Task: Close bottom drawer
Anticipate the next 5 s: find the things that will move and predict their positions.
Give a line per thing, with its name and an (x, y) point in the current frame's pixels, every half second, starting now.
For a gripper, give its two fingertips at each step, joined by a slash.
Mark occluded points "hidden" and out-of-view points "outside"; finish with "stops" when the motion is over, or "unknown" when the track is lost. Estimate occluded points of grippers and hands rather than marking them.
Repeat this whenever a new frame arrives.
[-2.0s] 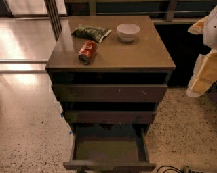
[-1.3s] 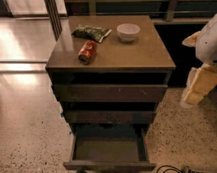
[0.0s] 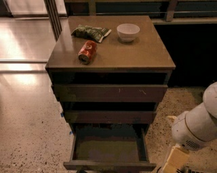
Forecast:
robot gripper with yellow fingers: (168, 117)/(162, 172) (166, 118)/(160, 172) (156, 128)/(149, 172) (141, 141)/(133, 172) (136, 145)/(128, 172) (132, 151)/(125, 172) (127, 160)/(124, 168) (124, 164)/(124, 166) (122, 163)/(122, 165) (121, 165)/(121, 167) (118, 169)/(118, 170)

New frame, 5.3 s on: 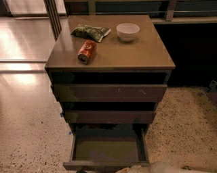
dark gray drawer: (110, 149) (110, 149) (110, 149) (110, 149) (110, 149) (110, 149) (110, 149) (110, 145) (110, 141) (110, 141) (110, 139)
robot gripper with yellow fingers: (116, 172)/(116, 172) outside outside outside outside outside (104, 169)/(104, 171) (104, 167)/(104, 169) (105, 164)/(104, 166) (105, 162)/(105, 164) (106, 157)/(106, 159)

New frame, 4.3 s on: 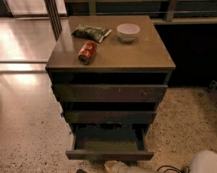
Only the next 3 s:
dark gray drawer: (110, 141) (110, 140) (110, 138) (110, 133) (110, 131) (110, 129) (110, 126)
robot gripper with yellow fingers: (105, 163)/(104, 165) (106, 158)/(105, 160) (107, 154)/(106, 155) (108, 148)/(107, 150) (108, 144)/(107, 145) (108, 139)/(107, 140) (106, 133)/(105, 134)

